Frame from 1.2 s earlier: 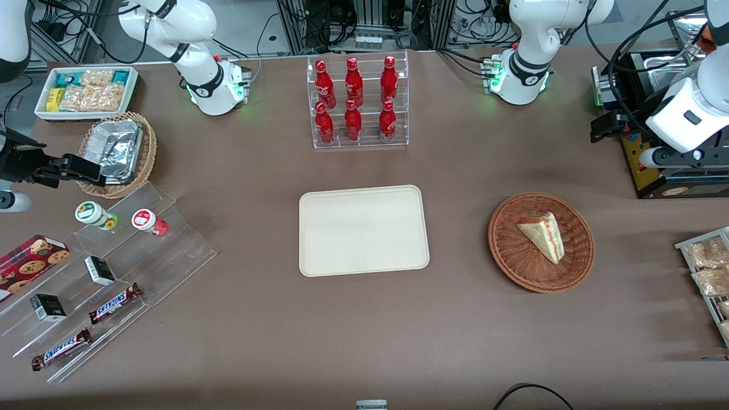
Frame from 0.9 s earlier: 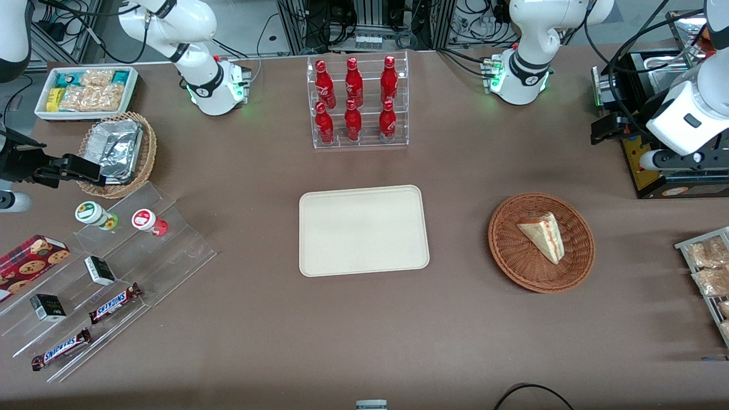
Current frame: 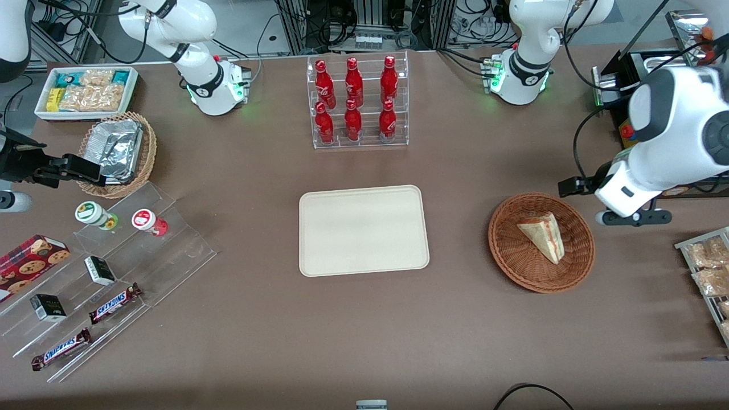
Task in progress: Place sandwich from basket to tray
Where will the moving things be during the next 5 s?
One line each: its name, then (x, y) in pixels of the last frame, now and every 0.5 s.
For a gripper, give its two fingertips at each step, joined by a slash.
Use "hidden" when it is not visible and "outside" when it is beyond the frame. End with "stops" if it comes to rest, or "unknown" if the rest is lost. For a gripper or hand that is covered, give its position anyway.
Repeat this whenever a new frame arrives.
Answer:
triangular sandwich: (544, 235) (544, 235) (544, 235) (544, 235) (544, 235) (544, 235) (539, 228) (506, 222) (456, 219) (405, 217) (380, 220)
gripper: (563, 193)/(601, 191) (550, 210)/(585, 208) (547, 222)/(577, 210) (542, 232)/(565, 212) (538, 234)/(559, 214) (534, 237)/(552, 220) (541, 221)/(548, 215) (501, 206)/(506, 204) (445, 195)/(450, 194) (401, 197)/(406, 196) (369, 206)/(374, 206)

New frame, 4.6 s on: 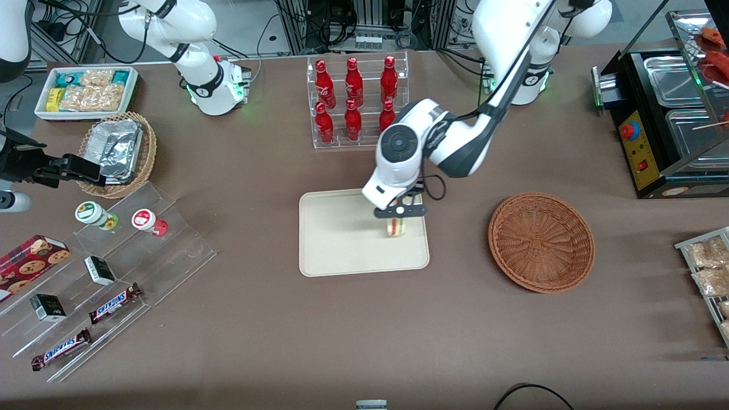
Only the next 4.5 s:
triangular sandwich: (395, 216) (377, 221) (358, 225) stops
gripper: (394, 198)/(399, 198) (364, 208)/(369, 207) (355, 212)/(360, 211) (356, 215)/(361, 215) (356, 217)/(361, 216) (347, 219)/(368, 215) (341, 209)/(374, 203) (375, 211)/(412, 211) (442, 211)/(482, 220) (505, 197)/(546, 208)

